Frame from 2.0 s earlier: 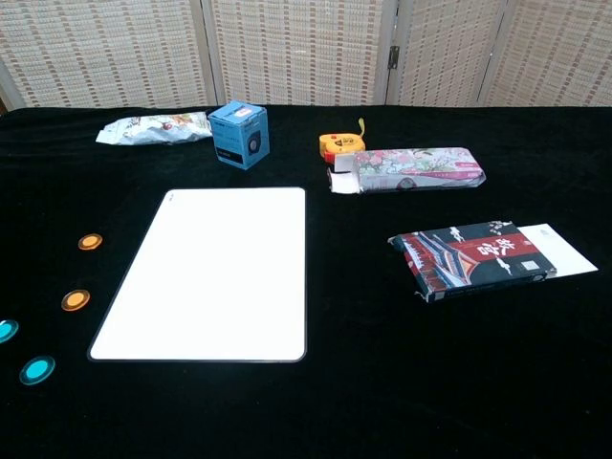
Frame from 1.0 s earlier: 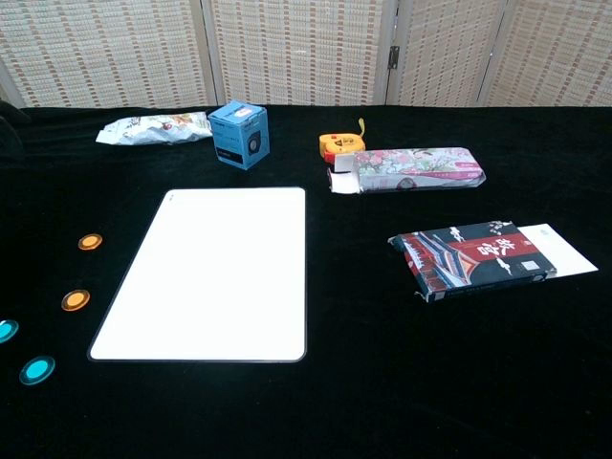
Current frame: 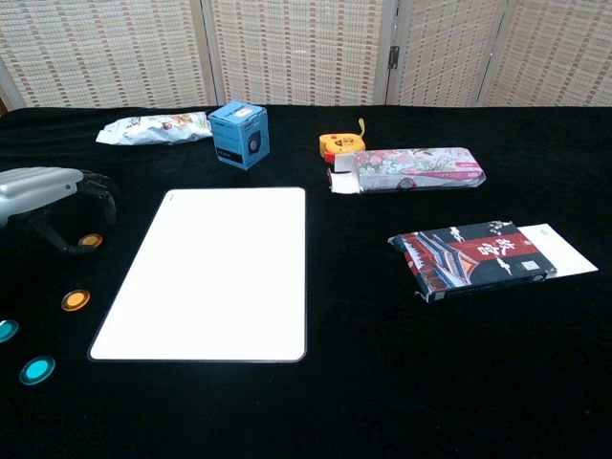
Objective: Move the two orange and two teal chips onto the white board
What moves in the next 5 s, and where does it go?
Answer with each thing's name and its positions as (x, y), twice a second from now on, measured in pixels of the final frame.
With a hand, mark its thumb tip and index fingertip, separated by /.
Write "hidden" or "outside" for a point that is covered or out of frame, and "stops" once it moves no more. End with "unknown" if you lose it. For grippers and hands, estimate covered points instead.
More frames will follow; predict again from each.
orange round chip: (90, 242) (90, 242) (91, 242) (129, 229) (164, 233) (174, 240) stops
orange round chip: (76, 300) (76, 300) (76, 300) (76, 300) (76, 300) (76, 300) (76, 300) (76, 300) (75, 300) (75, 299) (111, 250)
five-fingered robot hand: (93, 249)/(111, 222) (87, 252)/(103, 232) (85, 252)/(101, 235) (125, 242)/(139, 222) (161, 244)/(189, 210) (134, 246)/(165, 217) (73, 288)/(107, 258) (64, 308)/(97, 279) (66, 314)/(94, 289) (70, 314)/(90, 291) (108, 265)/(127, 243)

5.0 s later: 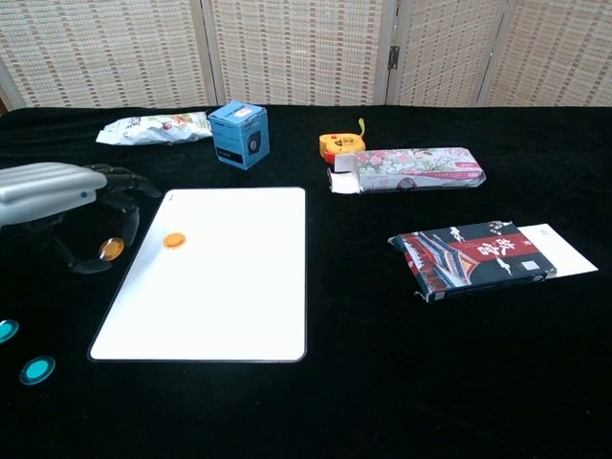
orange round chip: (111, 250) (193, 230) (200, 234) (208, 240) stops
teal round chip: (4, 332) (4, 332) (4, 332) (4, 332) (4, 332) (4, 332) (4, 332) (4, 332) (4, 332) (3, 333) (43, 285)
five-fingered robot hand: (108, 265)/(127, 243) (190, 244)/(208, 227) (198, 245)/(215, 230) (204, 247)/(225, 228) (150, 241)/(178, 214) (63, 265)/(91, 239) (19, 307)/(49, 278) (0, 336)/(25, 306) (0, 343)/(24, 315) (0, 346)/(18, 321) (38, 300)/(58, 276)

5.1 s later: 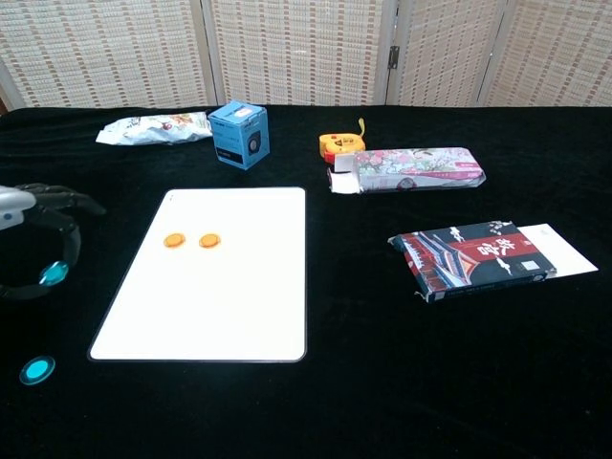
teal round chip: (54, 273) (134, 261) (162, 276) (170, 285) stops
teal round chip: (37, 370) (37, 370) (37, 370) (37, 370) (37, 370) (37, 370) (37, 370) (37, 370) (37, 371) (46, 345) (104, 288)
five-fingered robot hand: (47, 289)/(68, 265) (127, 276)/(149, 254) (152, 287)/(177, 265) (136, 288)/(166, 264) (71, 298)/(106, 272) (18, 335)/(60, 304) (8, 381)/(58, 342) (13, 386)/(58, 353) (18, 387)/(53, 358) (33, 358)/(62, 332) (92, 300)/(118, 277)

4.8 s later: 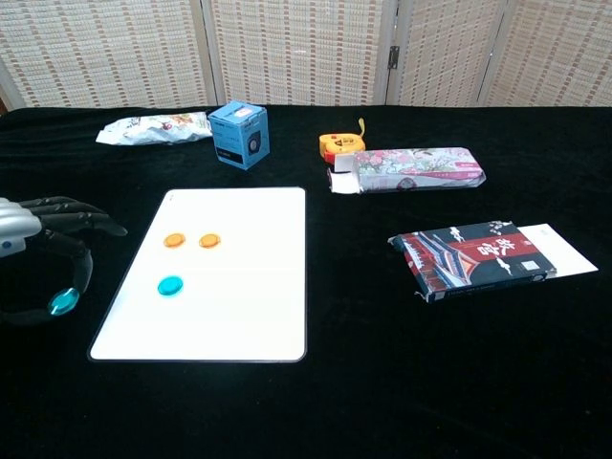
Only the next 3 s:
teal round chip: (63, 302) (165, 266) (208, 273) (212, 284) (215, 290) stops
five-fingered robot hand: (52, 315)/(78, 291) (153, 277)/(178, 257) (196, 284)/(219, 265) (198, 291)/(221, 272) (198, 290)/(237, 253) (121, 229)/(167, 165) outside

